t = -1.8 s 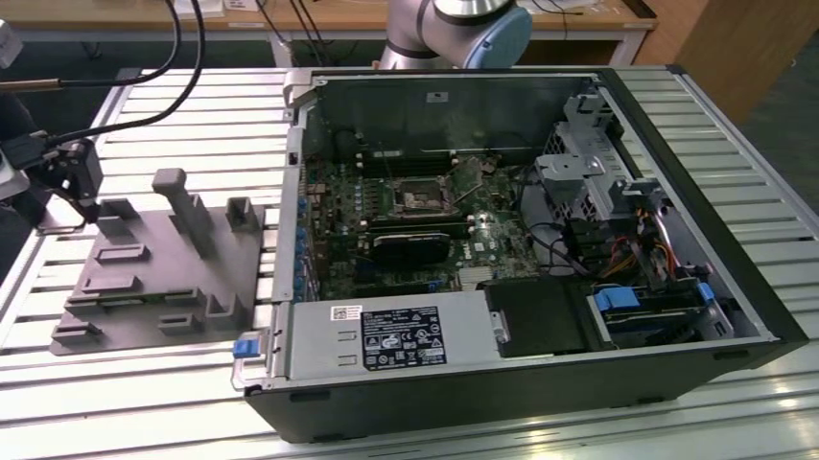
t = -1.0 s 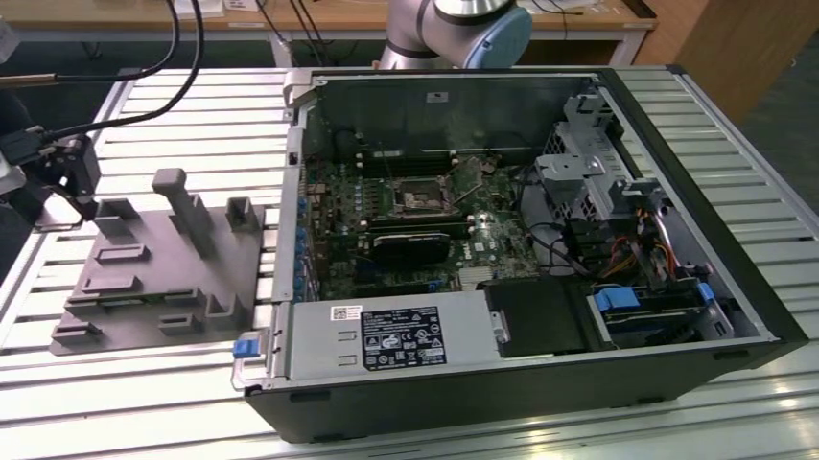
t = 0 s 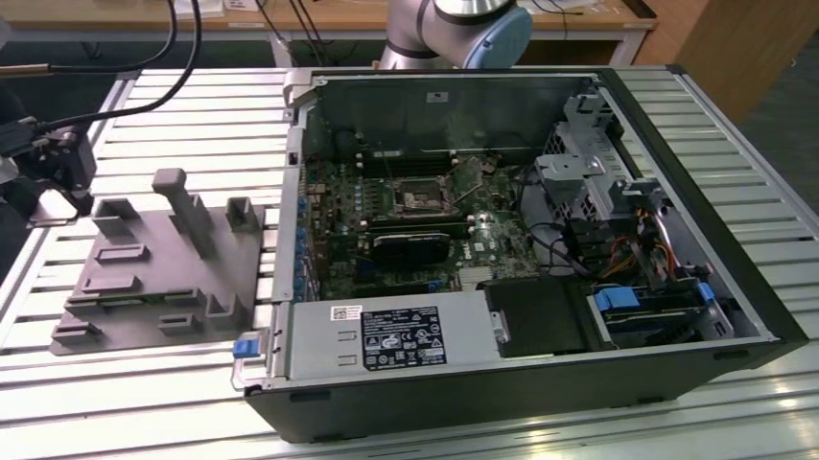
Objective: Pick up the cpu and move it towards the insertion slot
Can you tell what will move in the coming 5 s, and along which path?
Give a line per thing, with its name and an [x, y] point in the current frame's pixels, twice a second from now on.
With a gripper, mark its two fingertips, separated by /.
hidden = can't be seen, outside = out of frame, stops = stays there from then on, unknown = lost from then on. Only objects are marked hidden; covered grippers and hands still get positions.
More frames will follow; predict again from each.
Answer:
silver square CPU: [52, 207] [50, 205] [48, 203] [46, 200] [44, 198] [42, 195] [39, 193] [37, 190] [34, 187] [31, 183] [28, 180]
gripper: [86, 211]/[40, 213] [84, 209]/[38, 211] [82, 206]/[36, 209] [80, 204]/[33, 206] [78, 201]/[31, 204] [76, 199]/[29, 201] [74, 196]/[26, 199] [71, 193]/[23, 195] [69, 190]/[20, 192] [66, 187]/[17, 189] [64, 184]/[14, 186]

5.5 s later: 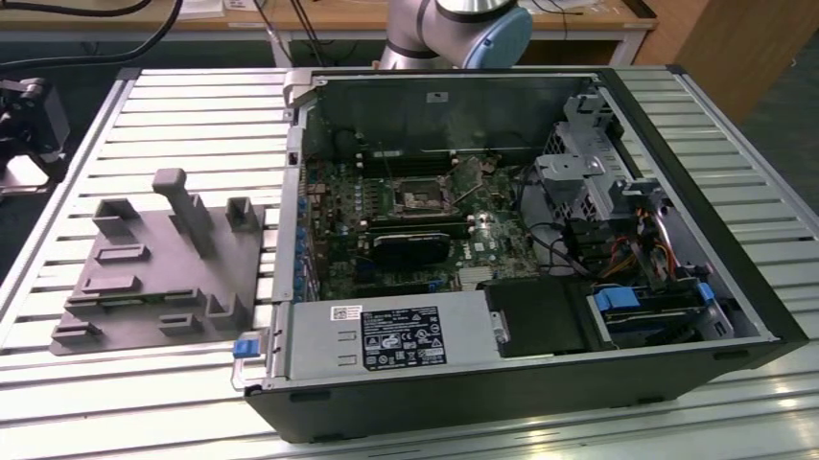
silver square CPU: [24, 175] [21, 171] [18, 167] [14, 164] [12, 160] [9, 157] [7, 153] [4, 150] stops
gripper: [60, 179]/[9, 181] [56, 175]/[6, 178] [54, 172]/[3, 174] [51, 169]/outside [48, 166]/outside [46, 163]/outside [44, 160]/outside [41, 157]/outside [39, 154]/outside [37, 151]/outside [35, 148]/outside

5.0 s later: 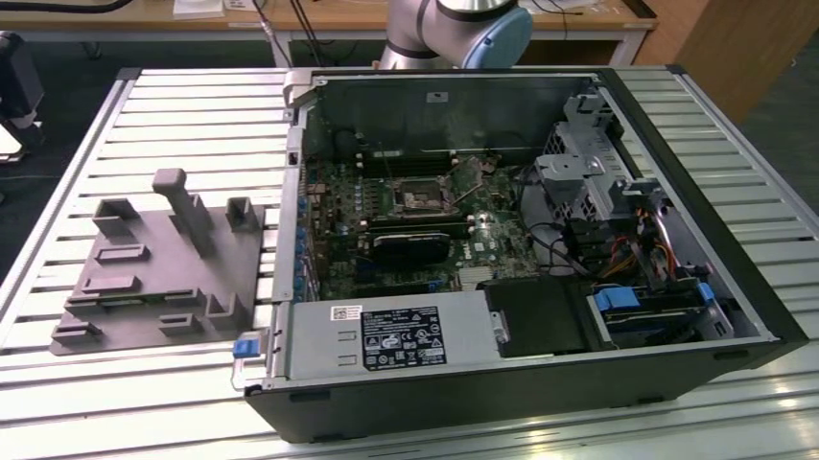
silver square CPU: [3, 144] [3, 142] [2, 139] [2, 135] [1, 132] [1, 128] [1, 125] [0, 123] [2, 120] stops
gripper: [35, 148]/outside [32, 145]/outside [29, 142]/outside [26, 137]/outside [22, 131]/outside [18, 126]/outside [15, 123]/outside [16, 122]/outside [21, 122]/outside [27, 122]/outside [33, 121]/outside

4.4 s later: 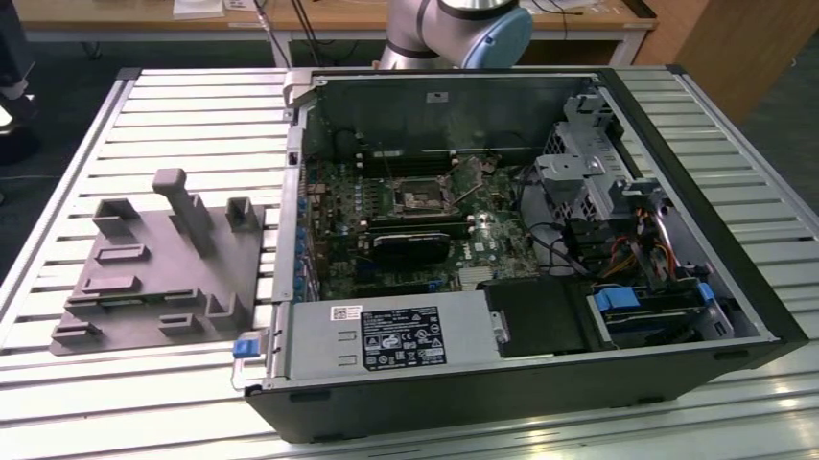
silver square CPU: [3, 119] [3, 117] [5, 116] [7, 115] [9, 114] [12, 113] [16, 112] [20, 112] [25, 112] [30, 112] [36, 111]
gripper: [26, 122]/outside [32, 121]/outside [38, 121]/outside [43, 120]/outside [47, 120]/outside [51, 119]/outside [54, 119]/outside [58, 119]/[2, 120] [62, 118]/[7, 119] [67, 118]/[11, 119] [72, 117]/[16, 119]

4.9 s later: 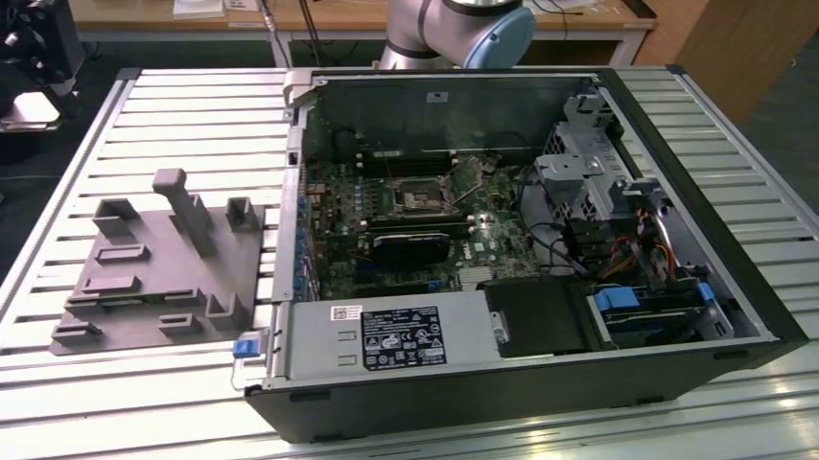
silver square CPU: [35, 111] [43, 111] [51, 111] [59, 110] [67, 110] [74, 109] [81, 109] [88, 108] [96, 107] [103, 107] [111, 106]
gripper: [71, 118]/[15, 119] [77, 117]/[21, 118] [86, 117]/[30, 118] [95, 116]/[40, 117] [103, 116]/[49, 117] [110, 115]/[56, 116] [117, 115]/[63, 116] [124, 114]/[70, 115] [131, 114]/[78, 115] [139, 113]/[85, 114] [147, 113]/[93, 114]

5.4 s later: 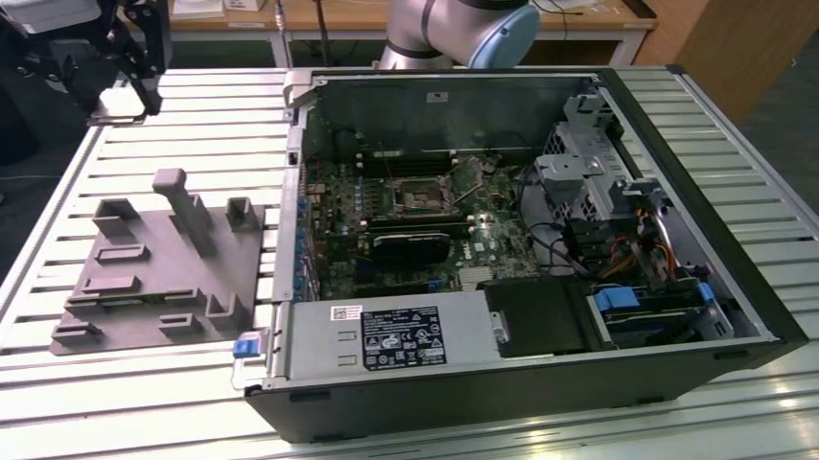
silver square CPU: [118, 106] [126, 105] [134, 104] [142, 103] [151, 103] [158, 103] [165, 102] [173, 101] [180, 101] [187, 100] [194, 100]
gripper: [153, 112]/[100, 113] [161, 112]/[108, 113] [169, 111]/[116, 112] [176, 111]/[124, 112] [184, 110]/[132, 111] [192, 110]/[140, 111] [199, 109]/[147, 110] [206, 109]/[154, 110] [213, 108]/[162, 109] [220, 108]/[169, 109] [226, 107]/[175, 108]

